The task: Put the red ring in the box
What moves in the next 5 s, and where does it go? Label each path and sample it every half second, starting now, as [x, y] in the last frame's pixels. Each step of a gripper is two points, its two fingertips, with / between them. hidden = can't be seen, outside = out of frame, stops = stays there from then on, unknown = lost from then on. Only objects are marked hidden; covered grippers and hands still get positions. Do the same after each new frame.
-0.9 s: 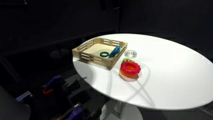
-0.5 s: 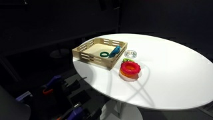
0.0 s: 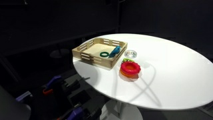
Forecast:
gripper: [123, 2]/[110, 6] [132, 2]/[119, 3] [132, 20]/[122, 17] [134, 23]/[123, 19] [133, 30]/[124, 25] [135, 46]/[129, 39] [134, 60]/[129, 52] [134, 64]/[129, 56] [131, 65]/[127, 57] [131, 68]/[126, 60] [130, 67]/[128, 64]

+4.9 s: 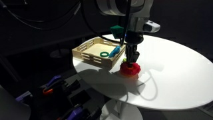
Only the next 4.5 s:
red ring: [130, 68] [133, 61] [125, 49] [118, 43] [112, 42] [107, 43] [103, 49] [101, 54] stops
gripper: [130, 68]/[128, 64] [132, 60]/[130, 57] [124, 48]/[123, 46] [118, 42]/[117, 40] [112, 40]/[110, 39] [105, 43]/[104, 41] [104, 48]/[103, 47] [106, 50]/[102, 46] [111, 49]/[106, 45] [116, 42]/[109, 37]

